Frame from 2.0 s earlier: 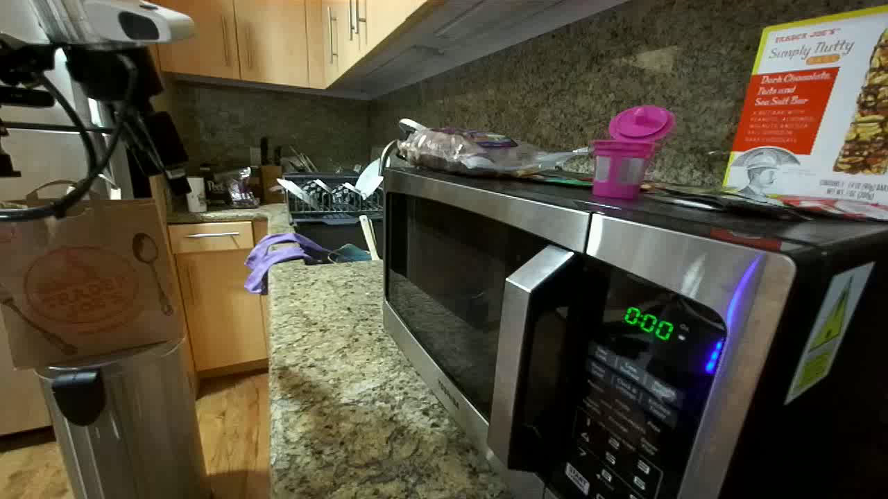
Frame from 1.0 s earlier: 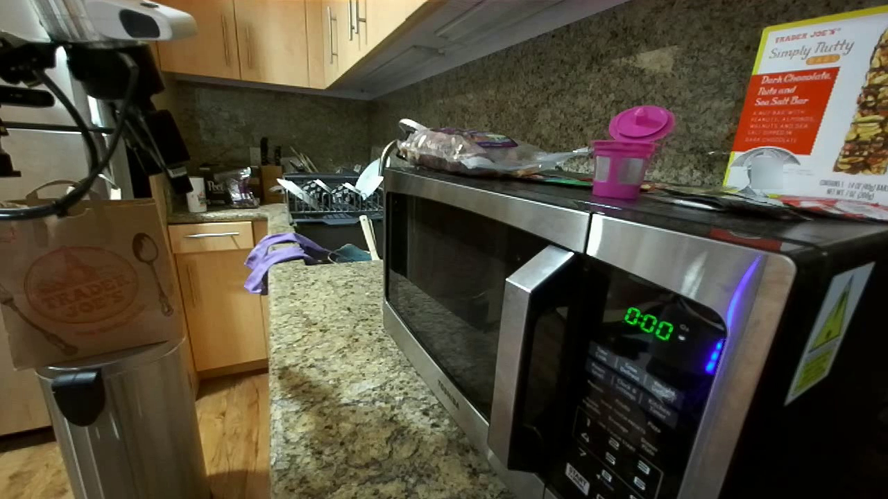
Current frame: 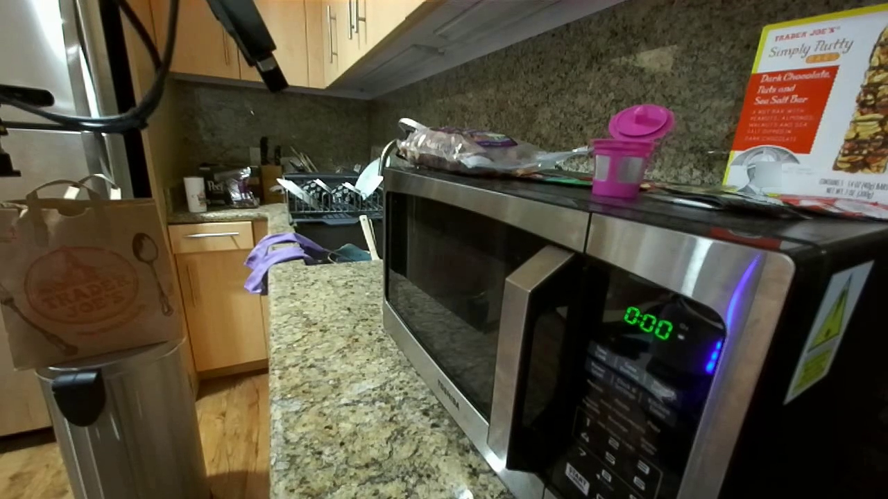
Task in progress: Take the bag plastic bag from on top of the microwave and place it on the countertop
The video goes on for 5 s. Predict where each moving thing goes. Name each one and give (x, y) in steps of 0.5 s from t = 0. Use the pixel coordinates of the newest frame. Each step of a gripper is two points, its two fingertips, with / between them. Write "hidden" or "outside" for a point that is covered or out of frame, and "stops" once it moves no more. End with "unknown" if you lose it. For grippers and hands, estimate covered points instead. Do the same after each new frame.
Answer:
gripper: (279, 92)/(260, 68) (298, 83)/(279, 60) (308, 95)/(289, 90) (306, 101)/(293, 102) (325, 64)/(311, 97) outside/(315, 62) (350, 10)/(317, 81) (370, 74)/(320, 126) (386, 69)/(329, 128) (444, 49)/(382, 119) (455, 66)/(395, 132)

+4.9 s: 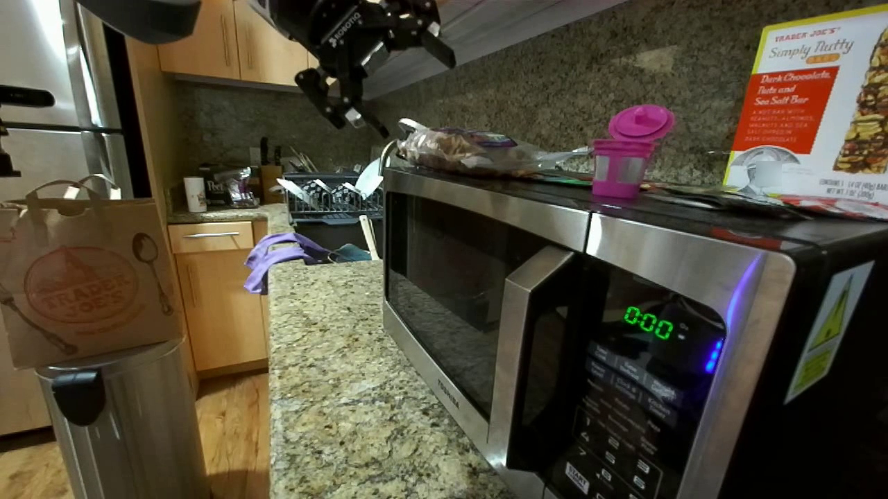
clear plastic bag of nuts: (476, 152) (476, 152) (476, 152) (476, 152) (476, 152) (479, 152) (491, 154) (475, 139) (455, 123) (434, 119) (413, 166)
gripper: (452, 62)/(390, 129) (487, 103)/(428, 165) (504, 117)/(446, 178) (509, 104)/(454, 169) (518, 93)/(465, 161) (519, 105)/(471, 172) (528, 125)/(500, 172) (523, 159)/(515, 171) (489, 96)/(485, 103) (420, 79)/(418, 84) (406, 126)/(403, 130)

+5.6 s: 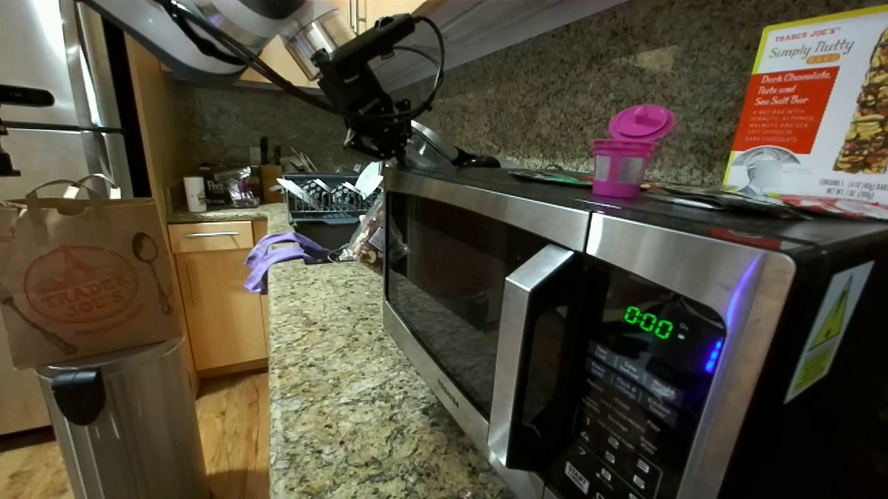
clear plastic bag of nuts: (387, 222) (389, 259) (382, 275) stops
gripper: (412, 172)/(408, 175) (407, 198)/(403, 200) (417, 179)/(405, 185) (417, 136)/(382, 149) (381, 129)/(334, 149) (342, 114)/(283, 145) (337, 109)/(275, 141) (297, 180)/(222, 205) (228, 254)/(145, 269) (213, 257)/(131, 264) (91, 189)/(32, 186)

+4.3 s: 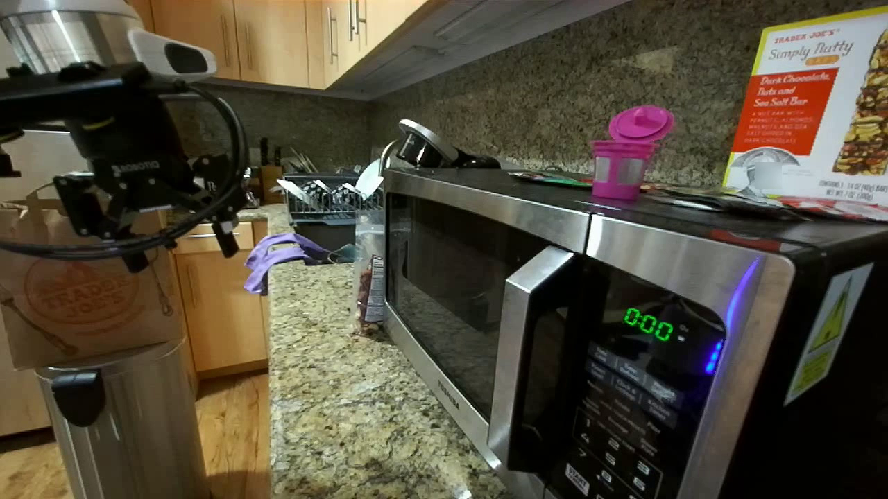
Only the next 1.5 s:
gripper: (228, 256)/(145, 269) (140, 217)/(67, 214) (31, 158)/(15, 155) outside/(44, 129)

